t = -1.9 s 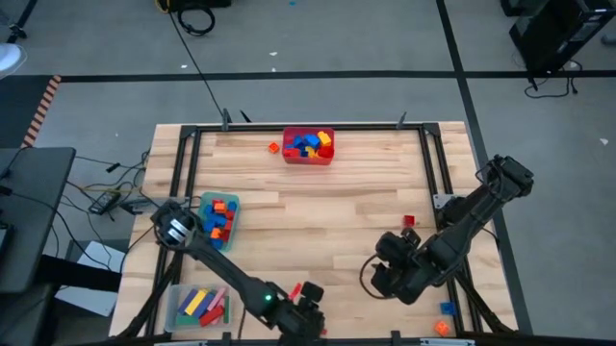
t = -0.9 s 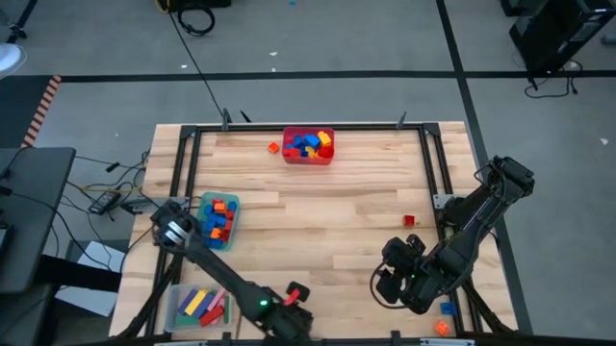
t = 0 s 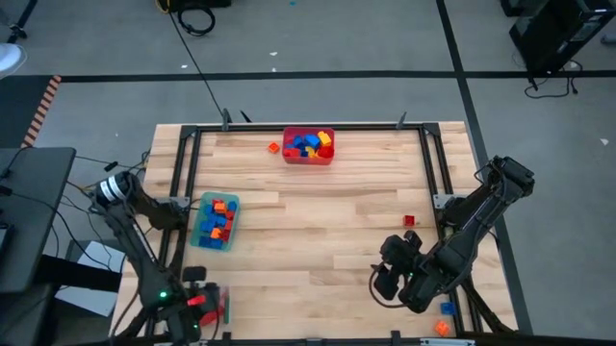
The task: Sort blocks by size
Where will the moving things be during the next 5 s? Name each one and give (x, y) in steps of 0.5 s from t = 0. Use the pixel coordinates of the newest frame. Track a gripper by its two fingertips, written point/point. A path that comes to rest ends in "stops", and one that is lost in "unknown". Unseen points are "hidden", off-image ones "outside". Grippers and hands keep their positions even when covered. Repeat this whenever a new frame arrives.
robot's left gripper: (204, 305)/(203, 309) (203, 291)/(203, 306) (217, 232)/(224, 243) (251, 184)/(258, 193) (259, 125)/(267, 133) (263, 121)/(275, 137) (263, 120)/(275, 138) (265, 142)/(271, 159) (274, 139)/(280, 154) (271, 141)/(277, 154) (270, 147)/(273, 152)
robot's right gripper: (372, 267)/(381, 253) (372, 267)/(380, 254) (370, 266)/(378, 253) (365, 258)/(374, 246) (357, 243)/(368, 233) (352, 229)/(364, 221) (351, 223)/(363, 216) (349, 222)/(361, 215) stops

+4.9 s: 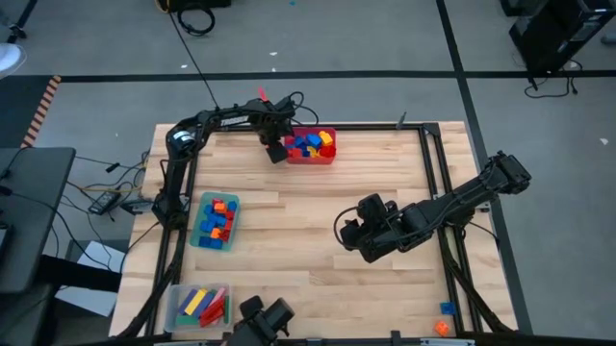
robot's left gripper: (271, 146)/(274, 152) (266, 145)/(271, 150) (239, 178)/(246, 182) (214, 202)/(223, 206) (214, 208)/(222, 212) (217, 206)/(225, 210) (215, 209)/(227, 215) (217, 207)/(231, 214) (220, 206)/(234, 213) (224, 206)/(237, 213) (231, 205)/(244, 211)
robot's right gripper: (346, 222)/(358, 215) (346, 230)/(357, 221) (354, 251)/(363, 239) (355, 253)/(363, 240) (354, 253)/(362, 240) (354, 253)/(362, 239) (355, 252)/(363, 239) (352, 245)/(359, 232) (380, 217)/(385, 204) (403, 228)/(404, 209) (412, 231)/(413, 215)

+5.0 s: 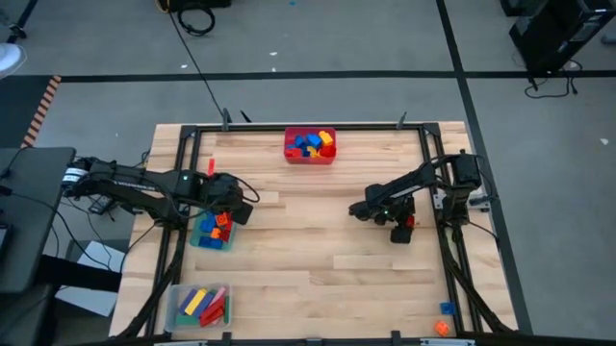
small red block: (409, 221) hidden hidden (355, 230) (347, 224) (341, 213) (338, 204) (339, 210) stops
robot's left gripper: (231, 205)/(244, 211) (232, 207)/(246, 213) (248, 208)/(259, 216) (303, 206)/(305, 218) (326, 204)/(326, 224) (331, 191)/(332, 210) (336, 191)/(334, 210) (340, 203)/(335, 220) (343, 210)/(337, 227) stops
robot's right gripper: (412, 231)/(413, 215) (408, 228)/(409, 219) (368, 235)/(372, 228) (346, 242)/(347, 234) (340, 234)/(341, 226) (333, 217)/(332, 210) (330, 209)/(330, 202) (332, 218)/(332, 211) stops

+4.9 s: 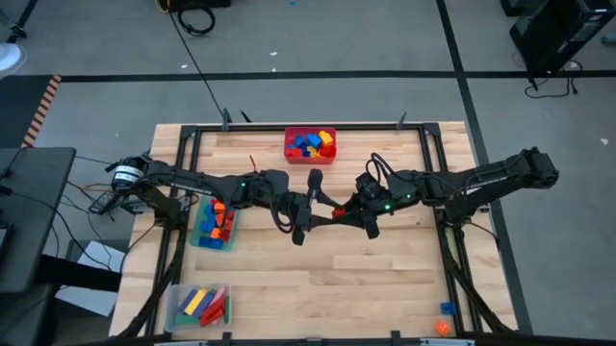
small red block: (339, 212) (337, 218) (324, 206) hidden hidden hidden hidden (223, 236) stops
robot's left gripper: (342, 210)/(337, 224) (341, 211)/(338, 222) (336, 199)/(334, 210) (275, 189)/(280, 198) (223, 219)/(230, 225) (215, 224)/(224, 228) (214, 224)/(227, 228) (221, 216)/(234, 220) (224, 208)/(236, 212) (234, 209)/(245, 215) (247, 211)/(256, 218)
robot's right gripper: (333, 219)/(332, 213) (333, 218)/(333, 211) (340, 220)/(344, 210) (352, 242)/(357, 230) (363, 258)/(366, 245) (370, 269)/(371, 255) (373, 273)/(374, 259) (373, 272)/(374, 256) (400, 286)/(406, 270) (427, 315)/(434, 298) (438, 322)/(445, 299)

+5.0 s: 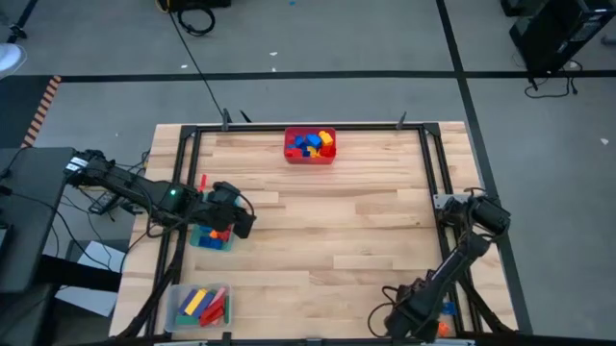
small blue block: (448, 309) hidden hidden hidden (379, 244) (347, 240) (327, 226) (320, 221) (316, 219) (318, 224) (320, 229)
robot's left gripper: (247, 211)/(256, 218) (254, 212)/(263, 218) (257, 212)/(265, 219) (260, 212)/(267, 220) (279, 214)/(285, 226) (308, 212)/(309, 232) (310, 211)/(311, 232) (310, 207)/(312, 231) (318, 208)/(318, 233) (324, 222)/(321, 246) (324, 224)/(320, 246)
robot's right gripper: (438, 322)/(445, 299) (454, 323)/(454, 300) (452, 313)/(451, 295) (430, 289)/(432, 281) (375, 246)/(380, 240) (343, 250)/(345, 242) (323, 233)/(325, 225) (317, 228)/(318, 220) (314, 226)/(315, 218) (319, 240)/(318, 234) (321, 238)/(320, 232)

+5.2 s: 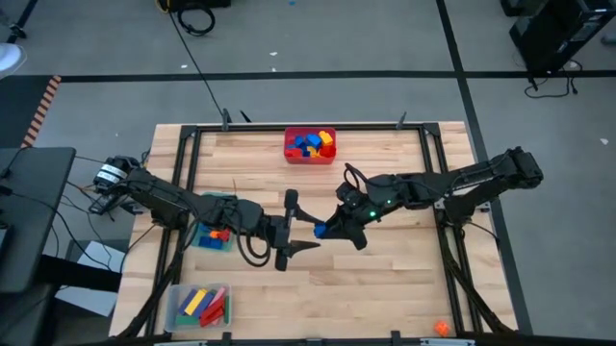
small blue block: (321, 231) (321, 231) (319, 230) (315, 226) (297, 218) hidden hidden hidden (204, 233) stops
robot's left gripper: (324, 224)/(320, 245) (323, 227)/(320, 240) (322, 225)/(321, 238) (318, 218)/(318, 230) (300, 213)/(302, 224) (221, 204)/(228, 211) (206, 213)/(214, 219) (206, 216)/(216, 223) (205, 213)/(219, 223) (214, 209)/(227, 220) (225, 197)/(236, 210)
robot's right gripper: (320, 236)/(320, 230) (320, 237)/(320, 230) (319, 234)/(319, 226) (316, 220)/(317, 212) (336, 222)/(341, 214) (351, 246)/(357, 236) (359, 262)/(364, 253) (360, 263)/(365, 254) (354, 262)/(360, 253) (356, 278)/(365, 271) (408, 311)/(418, 301)

